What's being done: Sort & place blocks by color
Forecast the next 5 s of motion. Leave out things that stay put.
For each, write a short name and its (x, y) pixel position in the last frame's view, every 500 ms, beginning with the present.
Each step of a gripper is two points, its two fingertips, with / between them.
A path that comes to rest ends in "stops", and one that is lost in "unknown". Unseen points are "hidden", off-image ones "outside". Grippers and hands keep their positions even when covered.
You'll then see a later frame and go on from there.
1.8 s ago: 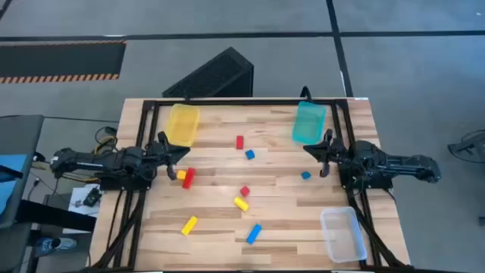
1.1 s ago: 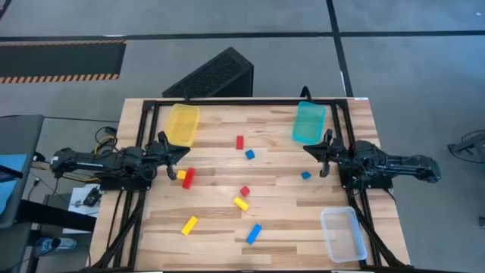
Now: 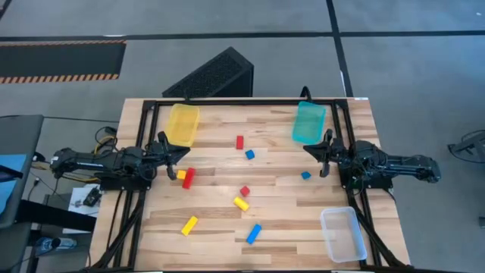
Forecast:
robot's left gripper: (190, 149)/(190, 149) (189, 146)/(189, 146) (186, 139)/(186, 139) (180, 129)/(181, 129) (185, 136)/(186, 139) (182, 132)/(184, 134) (174, 121)/(177, 124) (178, 124)/(182, 129) stops
robot's right gripper: (303, 148)/(303, 148) (303, 148)/(303, 148) (303, 148)/(303, 147) (310, 128)/(311, 128) (301, 138)/(304, 133) (295, 145)/(300, 139) (297, 143)/(303, 137) (303, 148)/(310, 143) (303, 175)/(309, 170) (304, 183)/(311, 177) (303, 178)/(309, 172)

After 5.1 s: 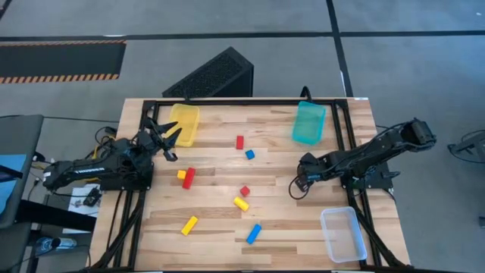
blue cube: hidden hidden (273, 152) (269, 148) (267, 154) (261, 157) (255, 158) (251, 156) (241, 142) (227, 124) hidden
robot's left gripper: (179, 122)/(182, 128) (186, 122)/(189, 127) (205, 122)/(209, 128) (245, 134)/(245, 142) (255, 144)/(255, 152) (257, 149)/(256, 158) (256, 156)/(253, 165) (255, 155)/(255, 160) (252, 145)/(252, 147) (204, 112)/(207, 114) (181, 113)/(184, 115)
robot's right gripper: (304, 178)/(309, 174) (293, 173)/(296, 169) (270, 155)/(272, 149) (266, 152)/(268, 145) (264, 159)/(266, 152) (261, 158)/(262, 151) (252, 161)/(254, 155) (250, 159)/(252, 153) (255, 155)/(258, 148) (259, 154)/(263, 146) (257, 166)/(260, 159)

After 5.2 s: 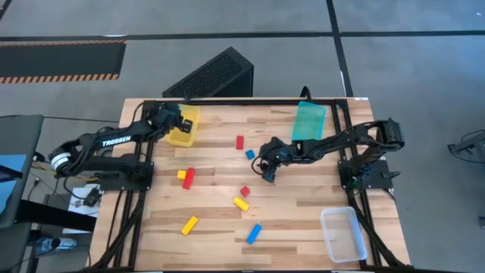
blue cube: (249, 154) (249, 154) (248, 154) (246, 154) (245, 154) (255, 146) (256, 140) (263, 140) (271, 140) (275, 141) (270, 145)
robot's left gripper: (176, 113)/(180, 115) (185, 111)/(192, 115) (210, 115)/(215, 121) (215, 118)/(220, 125) (228, 126)/(232, 132) (237, 133)/(240, 139) (240, 137)/(243, 143) (235, 132)/(237, 139) (231, 131)/(234, 139) (224, 123)/(227, 130) (236, 133)/(238, 140)
robot's right gripper: (256, 166)/(258, 158) (254, 164)/(257, 155) (247, 157)/(252, 149) (248, 159)/(251, 151) (248, 158)/(250, 153) (255, 148)/(257, 143) (256, 142)/(258, 137) (262, 139)/(265, 135) (273, 137)/(276, 133) (275, 143)/(278, 138) (267, 147)/(270, 142)

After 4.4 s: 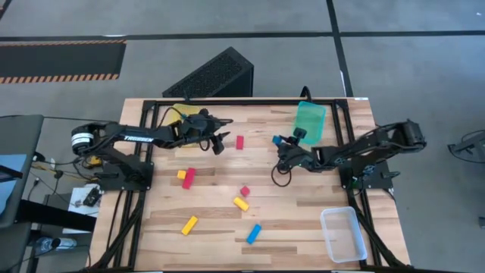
blue cube: (277, 140) (271, 144) (265, 148) (264, 147) (261, 148) (263, 145) (264, 148) (263, 148) (261, 145) (225, 124) hidden
robot's left gripper: (226, 125)/(229, 132) (233, 132)/(235, 139) (247, 136)/(248, 143) (250, 136)/(252, 142) (253, 138)/(254, 145) (258, 139)/(259, 146) (271, 149)/(270, 155) (270, 151)/(270, 153) (266, 147)/(266, 149) (229, 124)/(230, 126) (192, 116)/(195, 118)
robot's right gripper: (276, 143)/(278, 137) (269, 147)/(272, 141) (265, 150)/(267, 144) (264, 150)/(267, 144) (261, 151)/(263, 144) (262, 149)/(264, 143) (263, 151)/(266, 145) (265, 154)/(267, 148) (266, 156)/(270, 146) (281, 145)/(287, 135) (280, 144)/(287, 134)

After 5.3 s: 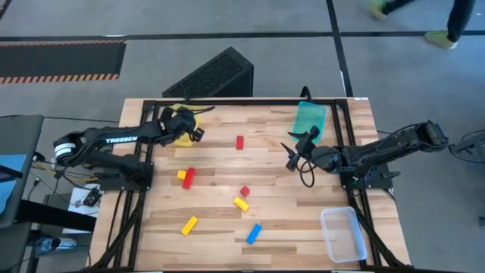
robot's left gripper: (190, 118)/(192, 119) (183, 120)/(188, 122) (183, 115)/(188, 118) (194, 112)/(199, 116) (204, 119)/(207, 123) (211, 133)/(212, 138) (209, 163)/(209, 169) (202, 185)/(201, 191) (202, 197)/(203, 203) (210, 203)/(211, 210) (210, 202)/(212, 209)
robot's right gripper: (280, 143)/(287, 133) (281, 142)/(288, 132) (273, 155)/(277, 145) (268, 163)/(271, 152) (268, 163)/(271, 152) (264, 154)/(267, 143) (262, 171)/(265, 160) (246, 200)/(251, 189) (255, 239)/(255, 226) stops

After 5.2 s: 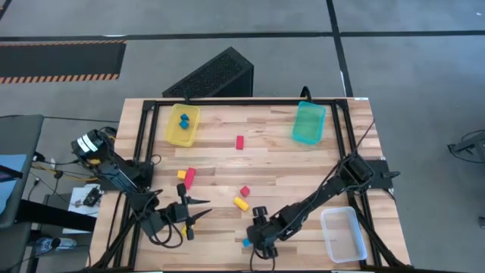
long blue block: (252, 239) (249, 214) (246, 202) (244, 192) (238, 189) (224, 168) (186, 137) (179, 136) hidden hidden hidden
red cube: (245, 191) (245, 191) (246, 175) (247, 162) stops
yellow cylinder: (241, 203) (241, 202) (242, 184) (243, 168) stops
robot's left gripper: (210, 202)/(212, 209) (214, 200)/(215, 209) (222, 189)/(226, 198) (229, 182)/(232, 190) (233, 185)/(234, 191) (227, 174)/(227, 175) (180, 135)/(181, 136) (170, 132)/(173, 132) (179, 127)/(184, 129) (202, 129)/(204, 134) (217, 138)/(219, 146)
robot's right gripper: (256, 240)/(254, 228) (252, 219)/(252, 215) (251, 202)/(252, 198) (244, 192)/(245, 189) (239, 191)/(239, 188) (240, 189)/(243, 177) (257, 161)/(263, 148) (257, 160)/(262, 148) (246, 165)/(249, 151) (240, 163)/(245, 152) (241, 170)/(247, 160)

